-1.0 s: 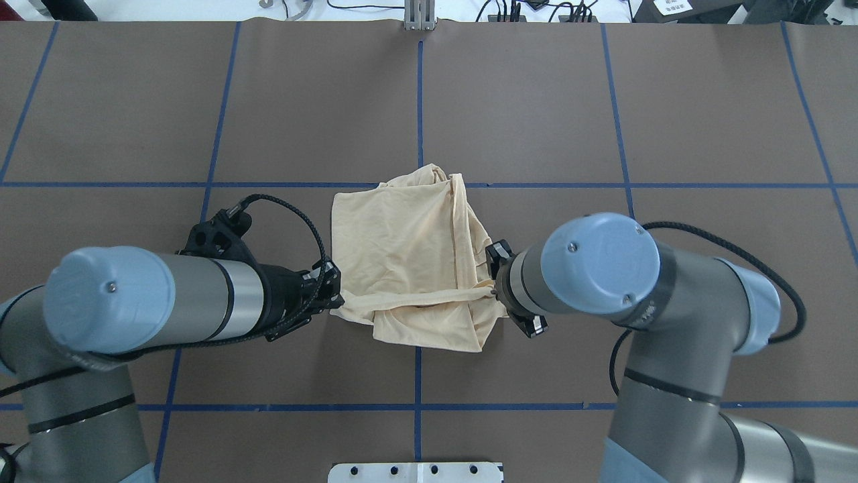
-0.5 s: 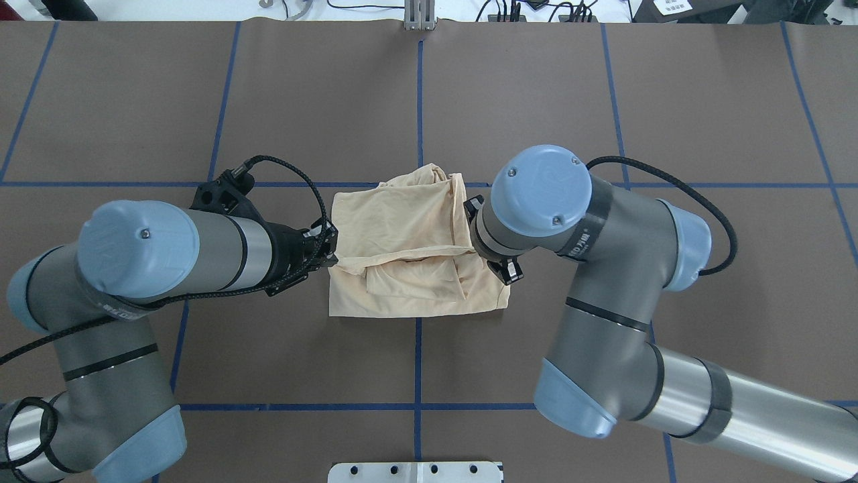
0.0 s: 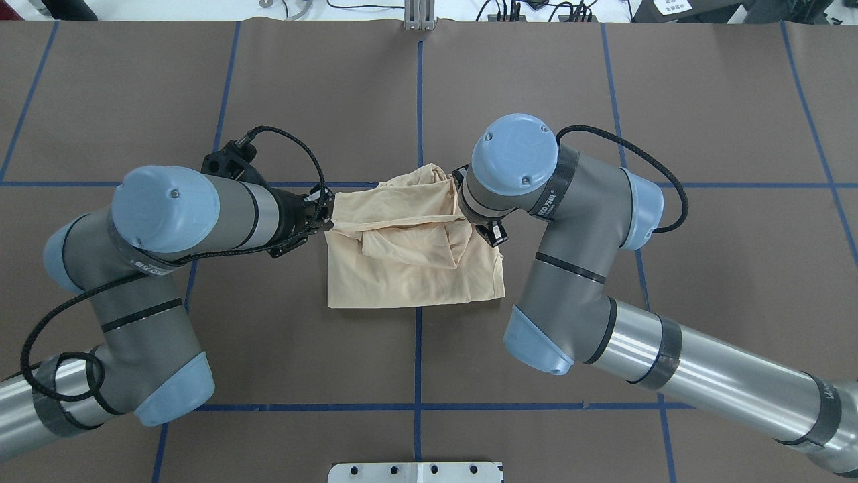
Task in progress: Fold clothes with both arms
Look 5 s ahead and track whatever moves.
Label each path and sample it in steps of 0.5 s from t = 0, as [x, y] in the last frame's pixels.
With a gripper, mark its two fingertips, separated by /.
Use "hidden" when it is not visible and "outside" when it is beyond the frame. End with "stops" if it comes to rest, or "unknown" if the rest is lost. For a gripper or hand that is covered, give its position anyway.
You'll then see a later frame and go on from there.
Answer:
robot's left gripper: [327, 222]/[327, 222] [317, 188]/[319, 186] [293, 162]/[311, 146] [281, 145]/[303, 130] [206, 139]/[248, 129] [47, 118]/[95, 131] outside outside outside outside outside
robot's right gripper: [472, 216]/[473, 218] [465, 186]/[466, 187] [454, 130]/[474, 154] [496, 111]/[529, 144] [617, 98]/[662, 120] [774, 102]/[827, 110] outside outside outside outside outside

